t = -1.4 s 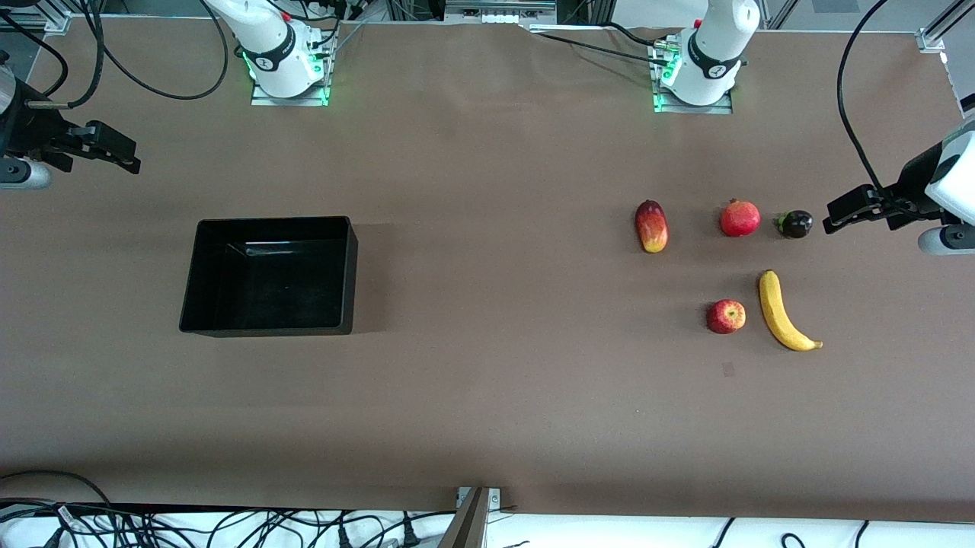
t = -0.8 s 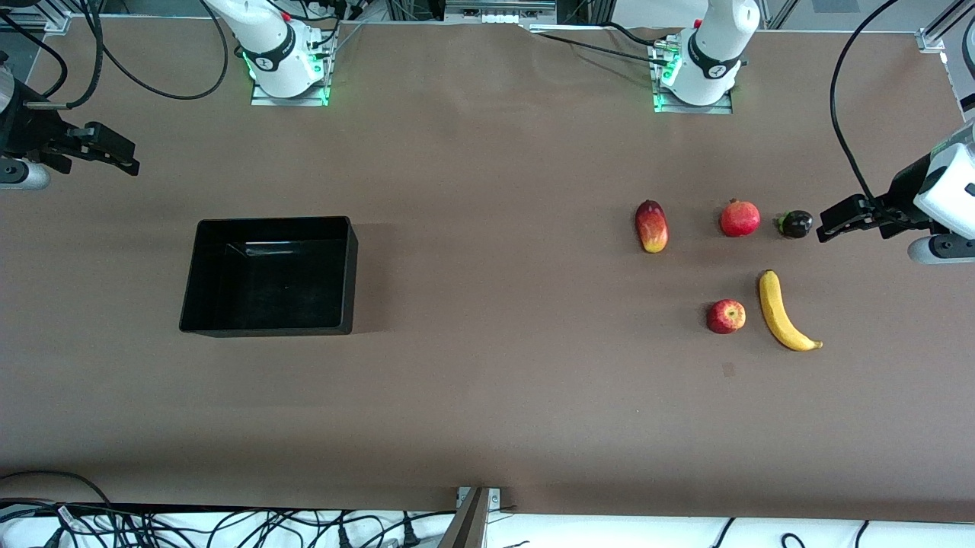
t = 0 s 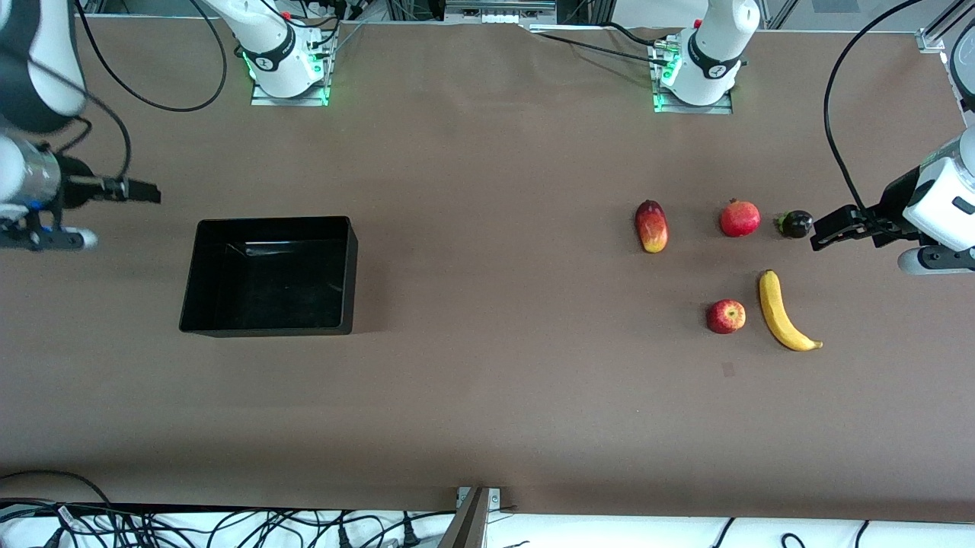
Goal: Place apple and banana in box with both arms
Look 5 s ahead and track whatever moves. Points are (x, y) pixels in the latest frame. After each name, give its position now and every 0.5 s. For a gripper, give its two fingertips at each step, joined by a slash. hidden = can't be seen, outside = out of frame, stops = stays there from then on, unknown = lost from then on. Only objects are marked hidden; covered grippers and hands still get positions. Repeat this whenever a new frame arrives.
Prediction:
black box: (270, 276) (270, 276) (270, 276) (274, 278) (285, 283) (295, 288) (400, 286) (497, 283) (562, 282) (572, 286) (574, 286)
robot's left gripper: (814, 245)/(871, 242) (810, 252)/(867, 250) (810, 255)/(867, 252) (809, 256)/(865, 253) (809, 256)/(865, 253) (808, 257)/(864, 254) (807, 258)/(862, 256) (806, 262)/(861, 259) (802, 276)/(856, 273) (782, 307)/(833, 304) (766, 329)/(813, 326)
robot's right gripper: (101, 192)/(155, 195) (152, 246)/(193, 253) (173, 260)/(212, 263) (191, 262)/(212, 263) (208, 267)/(209, 267) (227, 277)/(228, 277) (317, 272)/(319, 272) (433, 262)/(435, 262) (486, 267)/(488, 267) (495, 274)/(498, 274) (480, 287)/(510, 286)

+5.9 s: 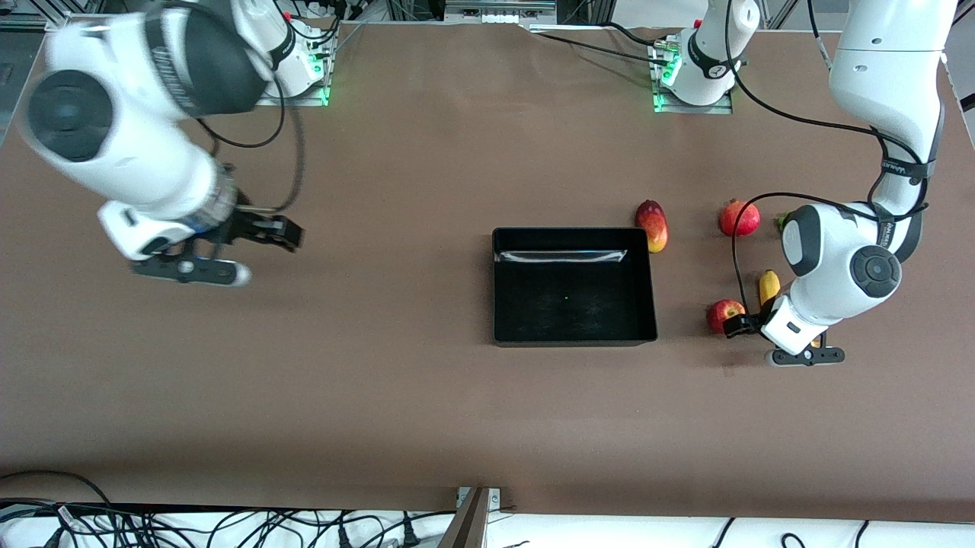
red apple: (727, 317) (727, 317) (727, 317) (721, 312) (707, 302) (693, 291) (664, 279) (611, 265) hidden hidden hidden
robot's left gripper: (728, 335)/(769, 333) (722, 335)/(762, 333) (712, 335)/(751, 331) (706, 328)/(743, 324) (709, 328)/(735, 325) (703, 315)/(732, 312) (638, 286)/(668, 283) (594, 266)/(623, 262) (548, 259)/(575, 256) (533, 261)/(560, 259) (532, 264)/(558, 262)
robot's right gripper: (231, 238)/(289, 245) (82, 220)/(139, 216) (70, 187)/(130, 183) (43, 178)/(109, 175) stops

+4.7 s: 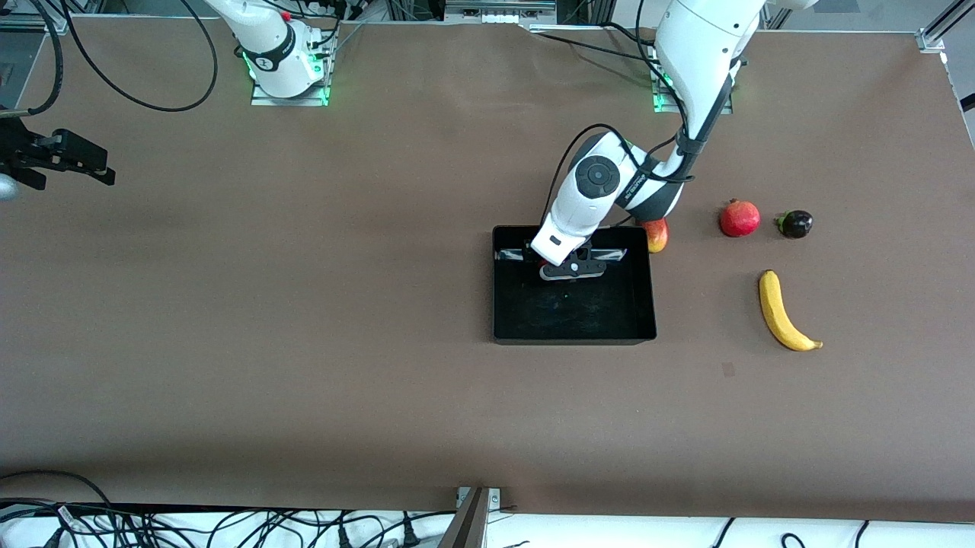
robot's left gripper: (533, 263)/(559, 261) (532, 265)/(558, 262) (529, 270)/(566, 266) (544, 269)/(586, 261) (659, 298)/(704, 292) (747, 309)/(792, 309) (771, 329)/(814, 331) (765, 332)/(805, 333) (765, 323)/(803, 322) (773, 325)/(787, 325) (771, 322)/(786, 322)

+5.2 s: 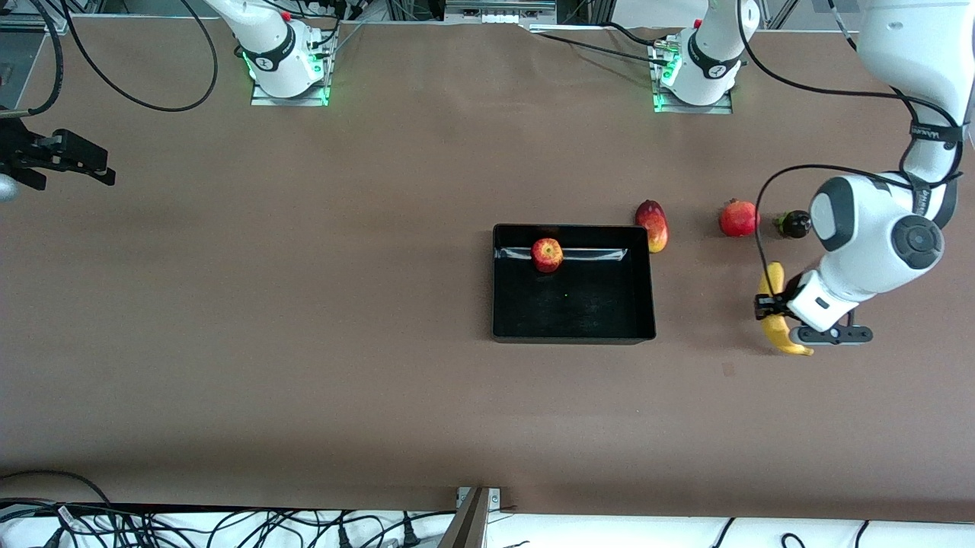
yellow banana: (777, 314) (684, 295) (637, 282) (610, 274) (603, 276) (600, 280) stops
robot's left gripper: (759, 317)/(774, 317) (664, 304)/(679, 301) (600, 280)/(615, 275) (591, 279)/(605, 275) (587, 284)/(602, 280) (584, 287)/(599, 285) (580, 291)/(594, 289) (578, 292)/(592, 290) (573, 293)/(598, 289) (573, 295)/(613, 288) (597, 283)/(642, 273)

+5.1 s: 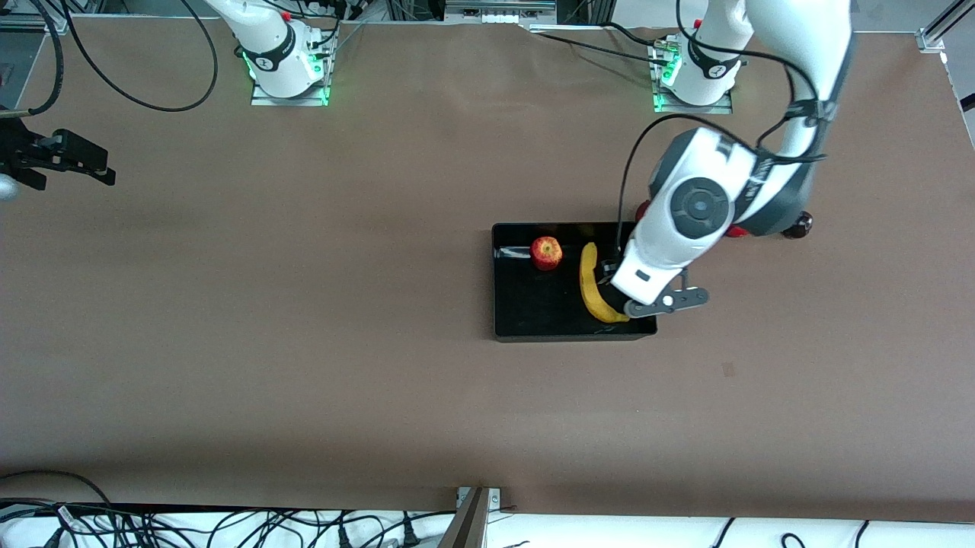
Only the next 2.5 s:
robot's left gripper: (607, 279)/(652, 270) (697, 260)/(748, 258) (778, 230)/(835, 233) (851, 196)/(917, 204) (859, 185)/(927, 194) (860, 179)/(929, 189)

